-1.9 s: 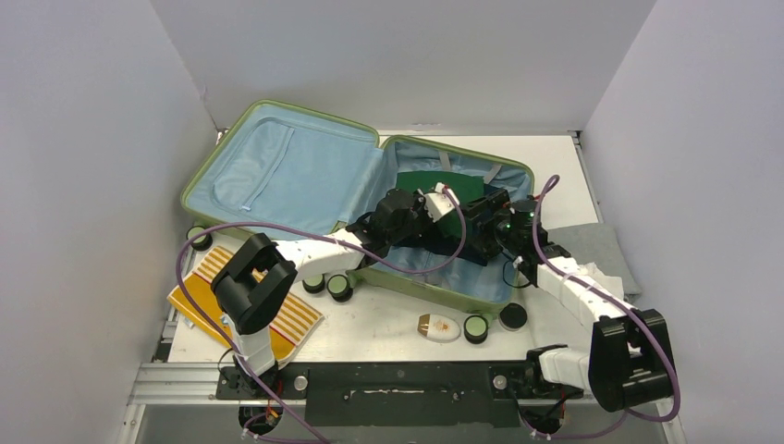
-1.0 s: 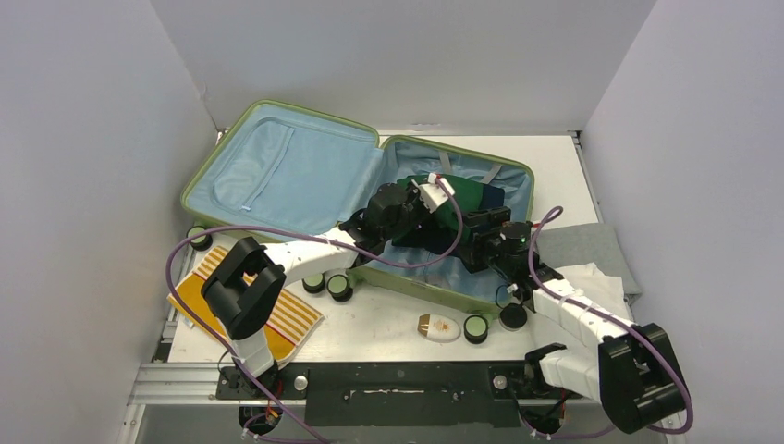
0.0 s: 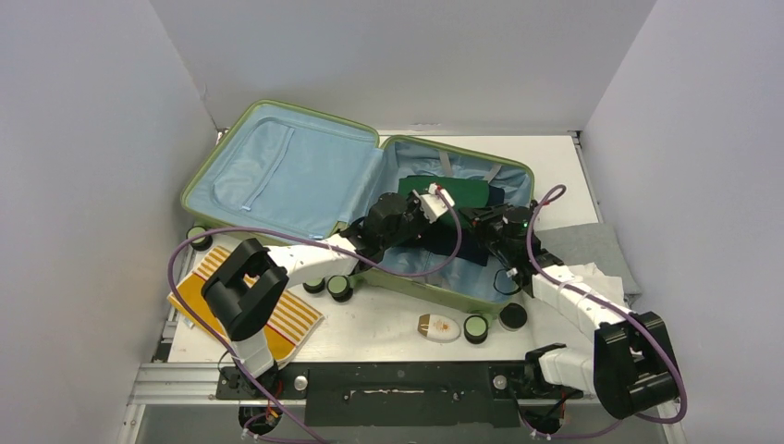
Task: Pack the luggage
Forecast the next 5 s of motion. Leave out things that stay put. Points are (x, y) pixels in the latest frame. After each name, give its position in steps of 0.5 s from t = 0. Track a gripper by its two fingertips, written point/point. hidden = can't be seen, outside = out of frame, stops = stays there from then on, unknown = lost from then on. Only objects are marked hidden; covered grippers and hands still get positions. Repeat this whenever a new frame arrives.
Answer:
robot's left gripper: (434, 206)/(434, 206) (442, 222)/(442, 222) (425, 215)/(436, 238) (436, 192)/(443, 201) (424, 219)/(424, 219) (403, 192)/(417, 198) (318, 216)/(340, 220) (272, 223)/(301, 221) (265, 226)/(299, 224) (272, 225)/(306, 225) (274, 225)/(307, 225)
robot's right gripper: (460, 210)/(461, 213) (469, 225)/(471, 227) (477, 229)/(496, 244) (466, 204)/(474, 208) (454, 242)/(458, 244) (461, 198)/(474, 204) (426, 238)/(431, 239) (421, 222)/(442, 222) (401, 275)/(419, 259) (396, 343)/(410, 322) (416, 349)/(440, 331)

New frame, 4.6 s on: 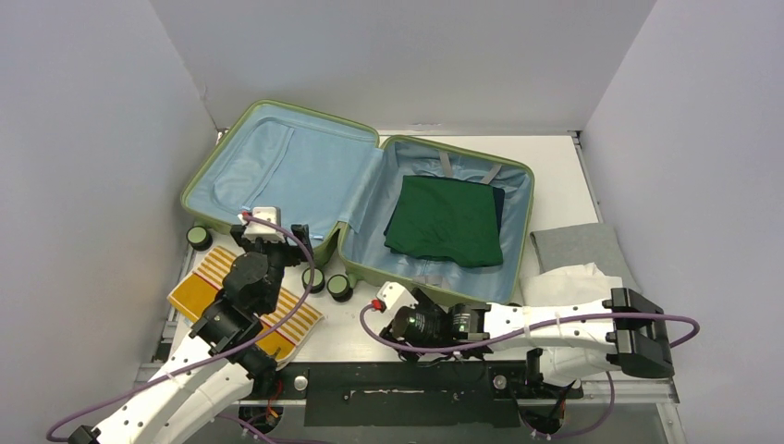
small white bottle with tan cap: hidden hidden hidden hidden hidden hidden (423, 205) (399, 187) (386, 182) (388, 190) (391, 195)
robot's right gripper: (402, 345)/(418, 322) (417, 345)/(443, 329) (419, 325)/(447, 316) (408, 346)/(434, 332) (394, 350)/(414, 336) (377, 336)/(398, 319) (415, 194)/(438, 195) (384, 172)/(401, 181) (374, 163)/(391, 176) (372, 161)/(393, 175) (370, 164)/(397, 167)

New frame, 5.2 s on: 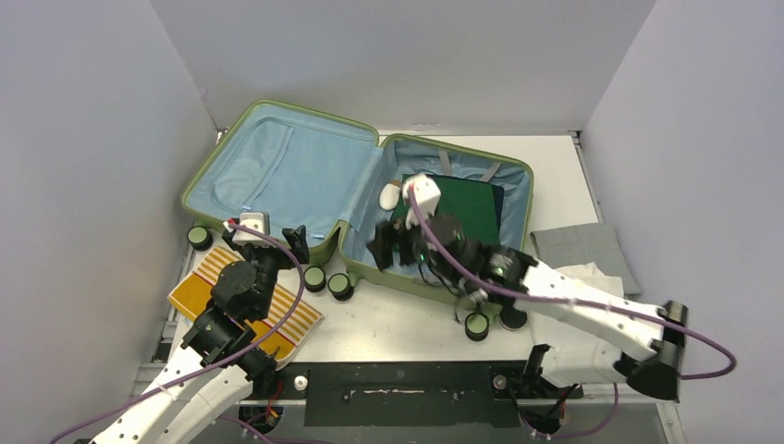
yellow striped towel: (245, 305) (245, 305) (245, 305) (245, 305) (245, 305) (245, 305) (246, 307) (276, 319) (309, 332) (323, 337) (323, 337)
robot's left gripper: (269, 226)/(302, 225) (269, 226)/(302, 225) (263, 227)/(296, 224) (222, 239)/(256, 225) (235, 235)/(268, 225) (233, 236)/(266, 225) (233, 236)/(267, 225) (234, 236)/(268, 225) (238, 234)/(272, 224) (248, 232)/(282, 225) (251, 231)/(285, 224)
robot's right gripper: (368, 242)/(397, 227) (423, 335)/(457, 326) (349, 317)/(377, 302) (298, 319)/(320, 302) (303, 289)/(327, 272) (292, 318)/(311, 300) (301, 324)/(314, 310) (329, 330)/(332, 327) (388, 342)/(401, 328) (382, 340)/(409, 331) (373, 344)/(399, 348)

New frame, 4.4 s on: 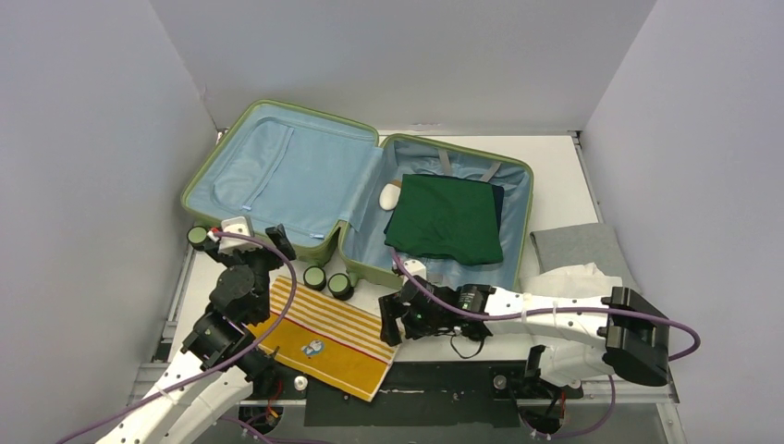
dark green folded garment: (445, 218) (445, 221) (445, 224) (445, 224) (449, 202) stops
yellow striped towel: (323, 337) (323, 337) (323, 337) (323, 337) (323, 337) (323, 337) (344, 335) (366, 333) (375, 332) stops
robot's left gripper: (246, 233)/(280, 225) (252, 231)/(285, 224) (250, 231)/(284, 224) (250, 231)/(284, 224) (252, 231)/(285, 224) (251, 231)/(284, 224) (251, 232)/(284, 224) (251, 232)/(284, 224) (267, 232)/(300, 228) (281, 243)/(311, 238) (282, 244)/(313, 240)
robot's right gripper: (381, 338)/(407, 328) (377, 345)/(403, 347) (363, 346)/(388, 354) (392, 362)/(420, 369) (408, 311)/(434, 321) (381, 356)/(409, 359) (358, 360)/(375, 363) (420, 347)/(422, 347) (434, 346)/(460, 353) (414, 345)/(427, 351) (429, 346)/(431, 347)

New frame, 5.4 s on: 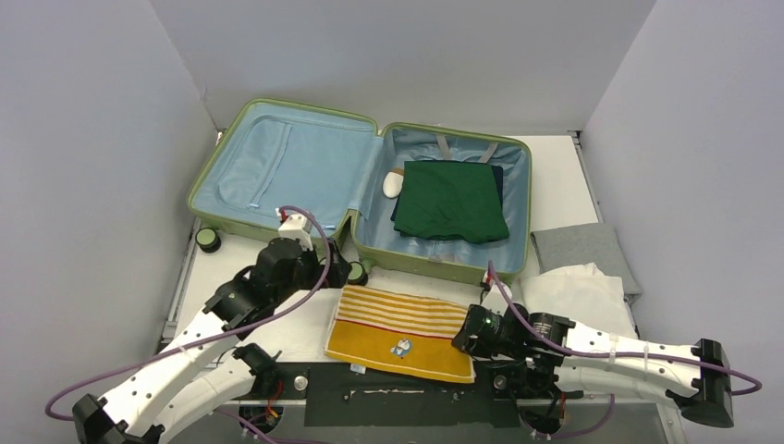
yellow striped towel: (402, 334) (402, 333) (403, 333) (402, 326) (397, 310) (402, 269) (416, 210) (437, 165) (450, 170) (454, 177) (456, 182)
robot's left gripper: (318, 267)/(350, 267) (330, 319)/(365, 318) (321, 326)/(356, 321) (345, 322)/(350, 321) (349, 306)/(349, 306) (348, 269)/(348, 269) (391, 206)/(391, 206) (390, 155)/(390, 155) (412, 153)/(412, 153) (412, 167)/(412, 167) (407, 170)/(407, 170)
robot's right gripper: (453, 345)/(454, 345) (453, 341)/(454, 341) (451, 341)/(452, 341) (450, 342)/(451, 342) (441, 320)/(442, 320) (436, 285)/(438, 285) (444, 196)/(446, 197) (487, 164)/(489, 165) (497, 174)/(498, 175) (502, 175)/(504, 176) (496, 173)/(518, 185)

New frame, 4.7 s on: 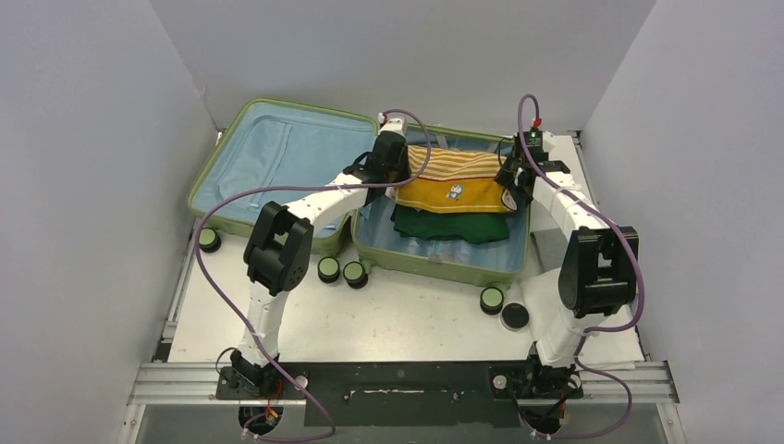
robot's left gripper: (409, 170)/(409, 170) (394, 170)/(412, 170) (417, 149)/(423, 149) (413, 195)/(413, 195) (402, 182)/(409, 183) (347, 170)/(380, 178) (320, 198)/(357, 205) (333, 203)/(371, 214) (340, 207)/(377, 219) stops
robot's right gripper: (500, 178)/(505, 181) (501, 171)/(527, 185) (485, 162)/(493, 166) (474, 181)/(480, 184) (476, 185)/(485, 188) (488, 174)/(504, 184) (545, 166)/(566, 185) (557, 247)/(580, 270) (542, 238)/(566, 258) (536, 245)/(559, 260) (542, 254)/(555, 262)

